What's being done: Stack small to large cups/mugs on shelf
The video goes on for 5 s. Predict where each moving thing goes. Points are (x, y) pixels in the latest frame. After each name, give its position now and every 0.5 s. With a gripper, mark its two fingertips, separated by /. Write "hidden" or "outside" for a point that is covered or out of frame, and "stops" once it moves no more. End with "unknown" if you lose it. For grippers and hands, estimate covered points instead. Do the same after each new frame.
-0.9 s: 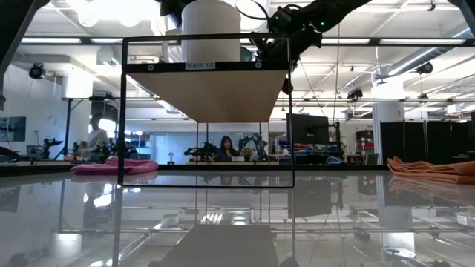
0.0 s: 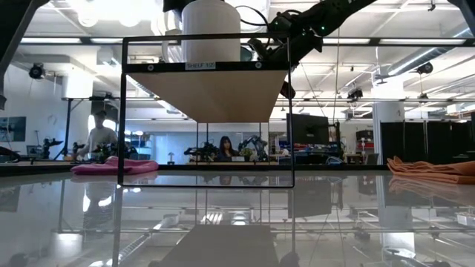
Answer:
robot's left gripper: (228, 64)/(230, 60) (230, 61)/(231, 60) (233, 61)/(233, 61) (234, 60)/(234, 58) (232, 60)/(233, 58) (223, 52)/(224, 51) (206, 50)/(207, 49) outside outside outside (118, 33)/(117, 28)
robot's right gripper: (246, 91)/(246, 91) (245, 91)/(245, 91) (247, 98)/(247, 98) (243, 96)/(243, 96) (243, 97)/(243, 97) (243, 97)/(243, 97) (257, 91)/(257, 91) (291, 10)/(291, 10) outside outside outside

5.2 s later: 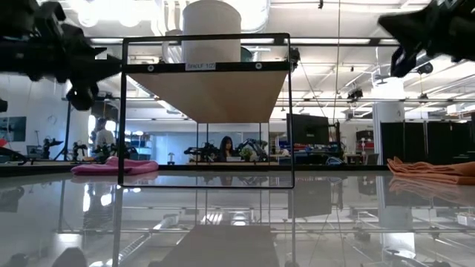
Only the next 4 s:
robot's left gripper: (121, 62)/(120, 57) (128, 98)/(128, 93) (128, 106)/(129, 102) stops
robot's right gripper: (378, 19)/(378, 19) (364, 82)/(364, 82) stops

